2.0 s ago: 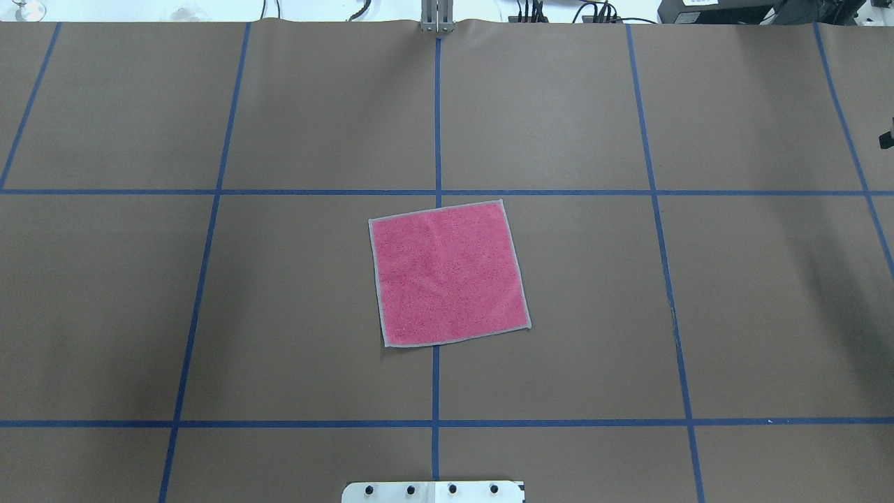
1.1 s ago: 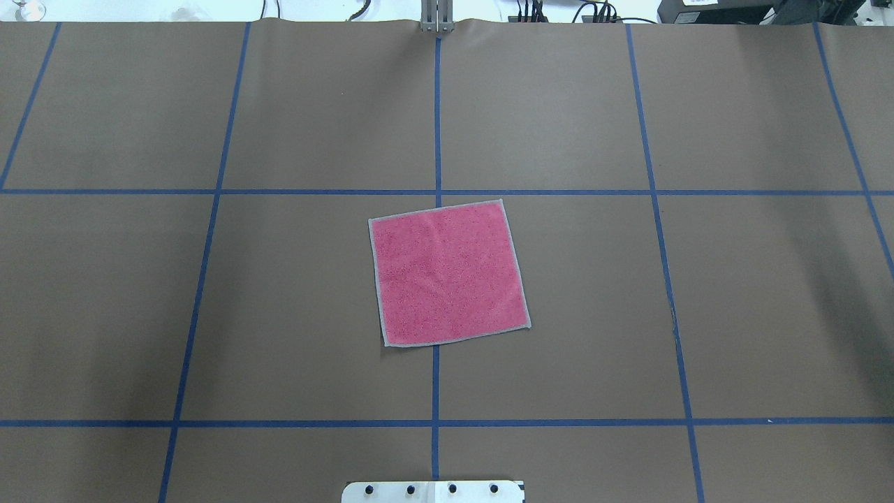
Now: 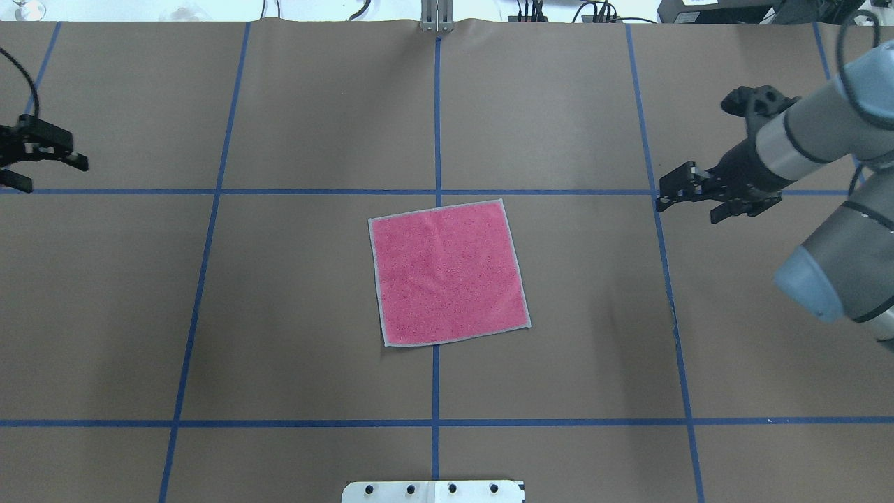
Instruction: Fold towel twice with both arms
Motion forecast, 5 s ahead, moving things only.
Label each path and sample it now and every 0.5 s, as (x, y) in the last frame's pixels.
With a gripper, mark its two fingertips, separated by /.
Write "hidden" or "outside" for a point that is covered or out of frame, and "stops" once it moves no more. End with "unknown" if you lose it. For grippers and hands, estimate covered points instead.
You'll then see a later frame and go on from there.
robot's left gripper: (43, 190)/(96, 169) (175, 229)/(225, 203) (280, 298)/(328, 267) (330, 322)/(381, 289) (354, 349)/(405, 317) (360, 351)/(411, 319) stops
robot's right gripper: (654, 209)/(705, 220) (552, 251)/(603, 266) (513, 288)/(563, 303) (506, 306)/(550, 324) (498, 306)/(540, 325) (495, 306)/(533, 325) (501, 308)/(536, 325) (505, 309)/(538, 325) stops

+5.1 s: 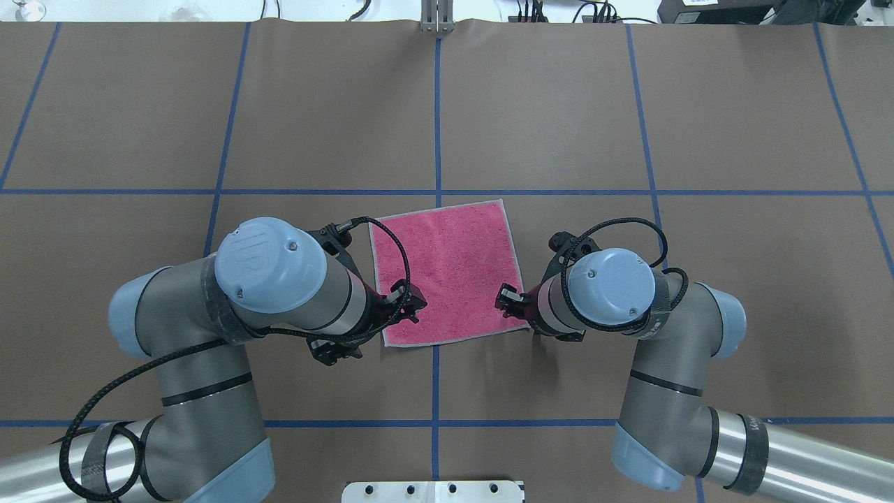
robot's left gripper: (362, 350)/(414, 318) (363, 350)/(415, 317) (364, 350)/(415, 317) (362, 351)/(413, 317) (363, 368)/(412, 336) (364, 370)/(409, 340) (371, 359)/(412, 332) (376, 353)/(407, 332) (380, 348)/(402, 334) stops
robot's right gripper: (507, 312)/(537, 327) (509, 315)/(534, 328) (521, 321)/(526, 323) (522, 321)/(522, 321) (523, 321)/(523, 321) (522, 327)/(522, 327) stops

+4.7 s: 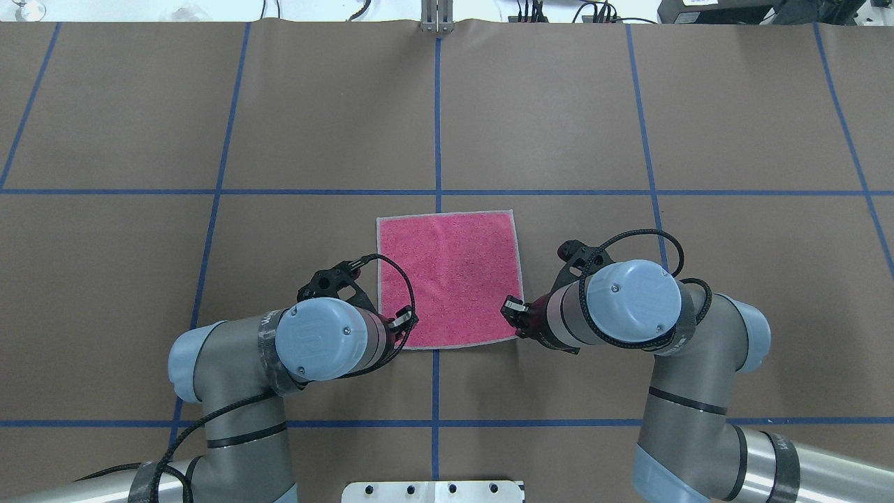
pink and grey towel: (450, 281) (450, 281) (450, 281) (450, 281) (449, 274) (448, 260) (448, 252) (447, 247) (447, 247) (444, 245) (440, 243)
robot's left gripper: (378, 348)/(399, 334) (378, 351)/(399, 337) (388, 346)/(393, 343) (394, 342)/(394, 342) (397, 328)/(397, 328) (390, 268)/(390, 268) (387, 237)/(387, 237) (381, 231)/(381, 231) (382, 231)/(382, 231) (380, 224)/(380, 224) (367, 221)/(383, 204)
robot's right gripper: (521, 331)/(521, 331) (521, 330)/(521, 330) (521, 330)/(521, 330) (521, 330)/(521, 330) (518, 325)/(519, 325) (519, 276)/(519, 276) (513, 254)/(513, 254) (511, 245)/(511, 245) (508, 240)/(508, 240) (508, 235)/(509, 236) (489, 216)/(519, 237)

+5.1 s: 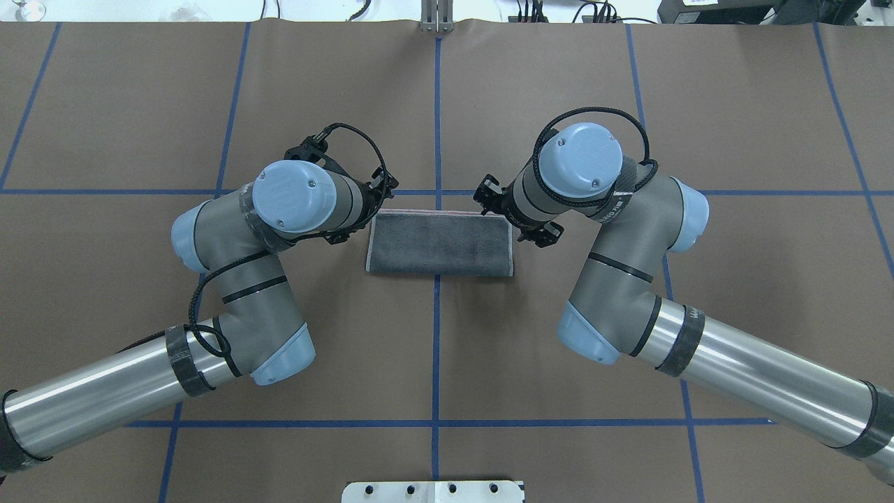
pink and grey towel: (440, 243) (440, 243) (440, 243) (440, 243) (440, 243) (439, 244) (438, 244) (441, 274) (448, 340) stops
robot's left gripper: (363, 222)/(387, 197) (359, 223)/(393, 187) (357, 220)/(391, 184) (357, 220)/(391, 184) (357, 221)/(391, 184) (357, 221)/(391, 184) (357, 220)/(391, 184) (364, 221)/(399, 183) (364, 227)/(400, 188) (356, 252)/(393, 214) (371, 309)/(405, 280)
robot's right gripper: (487, 212)/(520, 236) (487, 225)/(518, 252) (488, 264)/(508, 289) (495, 267)/(510, 288) (499, 265)/(511, 283) (502, 270)/(509, 280) (502, 275)/(503, 275) (485, 316)/(486, 316) (458, 401)/(459, 403) (448, 357)/(473, 390) (483, 251)/(518, 295)

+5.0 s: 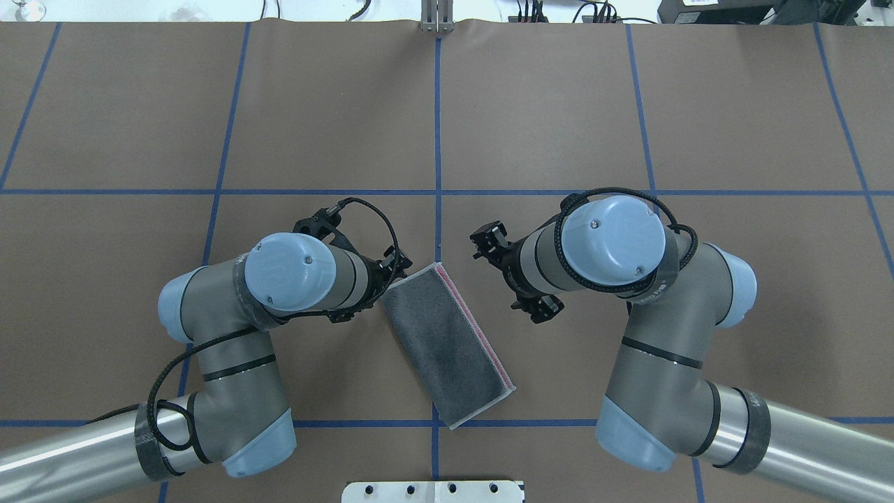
pink and grey towel: (446, 345) (446, 345) (445, 344) (441, 330) (436, 317) (427, 289) stops
robot's left gripper: (371, 309)/(405, 280) (383, 313)/(400, 298) (385, 311)/(397, 302) (391, 304)/(392, 303) (399, 261)/(400, 261) (408, 223)/(424, 210) (382, 265)/(423, 231) (384, 327)/(425, 291) (379, 344)/(415, 310) (385, 361)/(413, 334) (398, 355)/(406, 347)
robot's right gripper: (483, 251)/(518, 295) (489, 238)/(524, 281) (490, 237)/(525, 280) (491, 238)/(526, 280) (494, 236)/(529, 278) (499, 232)/(534, 273) (504, 221)/(539, 263) (521, 194)/(554, 238) stops

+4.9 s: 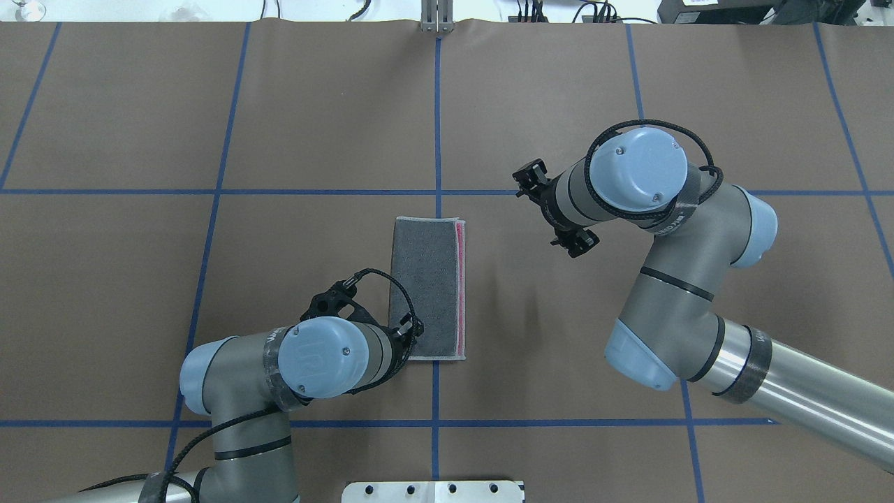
pink and grey towel: (427, 289) (429, 287) (431, 276) (437, 257) (436, 243) (432, 232) (423, 217) stops
robot's left gripper: (394, 360)/(409, 345) (405, 341)/(406, 341) (412, 308)/(413, 308) (430, 245)/(430, 244) (431, 209)/(432, 209) (426, 199)/(427, 198) (406, 180)/(413, 171) (382, 171)/(408, 129) (379, 162)/(406, 120) (402, 186)/(430, 145) (403, 208)/(432, 169)
robot's right gripper: (522, 195)/(554, 238) (525, 196)/(557, 239) (536, 182)/(568, 226) (555, 174)/(587, 217) (560, 178)/(592, 220) (558, 180)/(590, 223) (556, 183)/(588, 225) (547, 191)/(579, 232) (508, 198)/(541, 241) (522, 177)/(555, 219) (535, 171)/(568, 213)

